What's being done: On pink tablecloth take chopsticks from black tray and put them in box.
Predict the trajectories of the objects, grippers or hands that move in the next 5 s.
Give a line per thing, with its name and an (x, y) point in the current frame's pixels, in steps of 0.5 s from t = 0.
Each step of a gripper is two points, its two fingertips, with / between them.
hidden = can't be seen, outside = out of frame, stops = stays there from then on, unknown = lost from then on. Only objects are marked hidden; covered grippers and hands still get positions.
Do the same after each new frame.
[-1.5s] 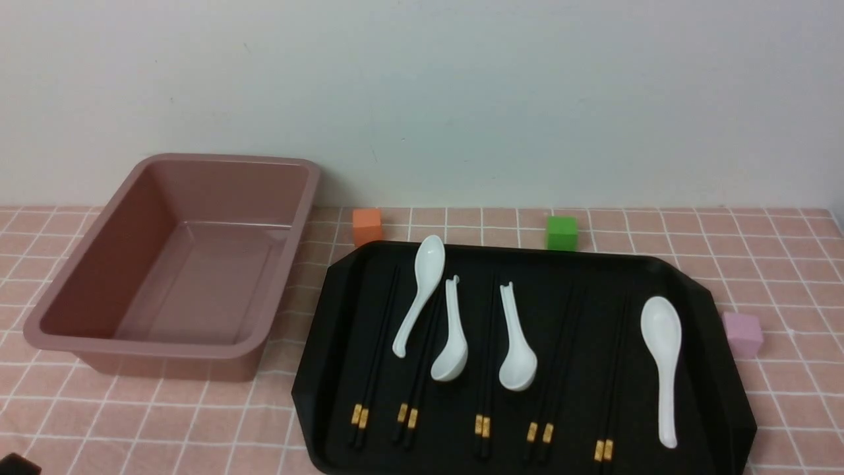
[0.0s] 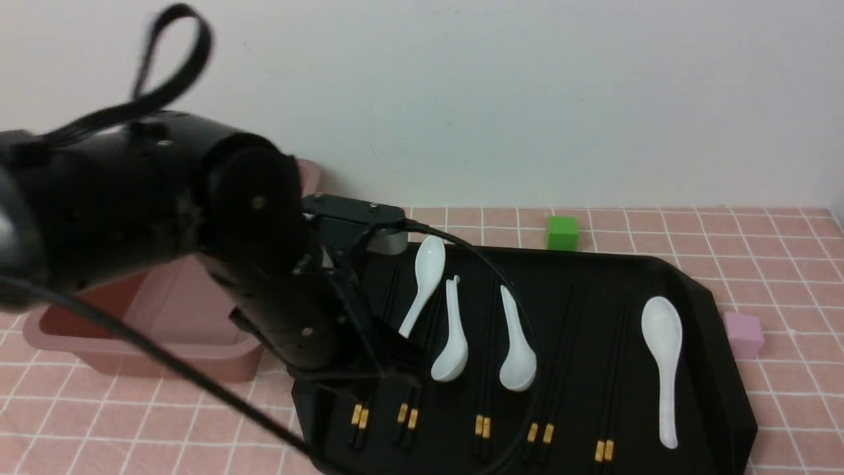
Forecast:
black chopstick pair with gold bands: (376, 358) (376, 358) (376, 358) (376, 358) (376, 358) (377, 358) (381, 358) (341, 332) (273, 289) (204, 246) (187, 253)
white soup spoon: (422, 289) (422, 289) (422, 289) (422, 289) (422, 289) (422, 289) (439, 291) (450, 293) stops
robot's left gripper: (362, 386)/(362, 386) (374, 399)/(397, 408) (364, 381)/(392, 392) (359, 374)/(388, 383) (358, 386)/(388, 395) (358, 387)/(390, 397) (370, 392)/(383, 395) (360, 373)/(373, 375) (298, 257)/(314, 258) (164, 265)/(180, 265) (165, 270)/(183, 270)

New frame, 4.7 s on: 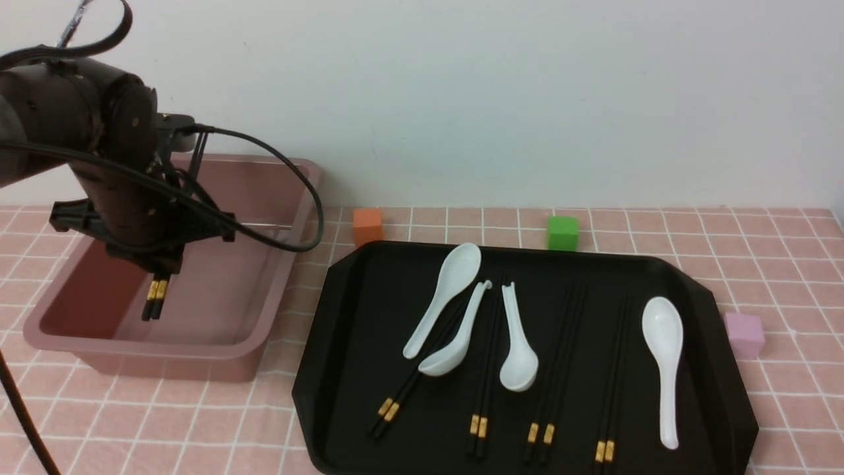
black chopstick pair with gold bands: (177, 228) (196, 274) (200, 284) stops
robot's left gripper: (165, 265)/(180, 265) (150, 266)/(186, 268) (155, 184)/(163, 184) (108, 321)/(108, 321) (69, 376)/(69, 376) (59, 375)/(59, 375) (5, 432)/(5, 432) outside stops

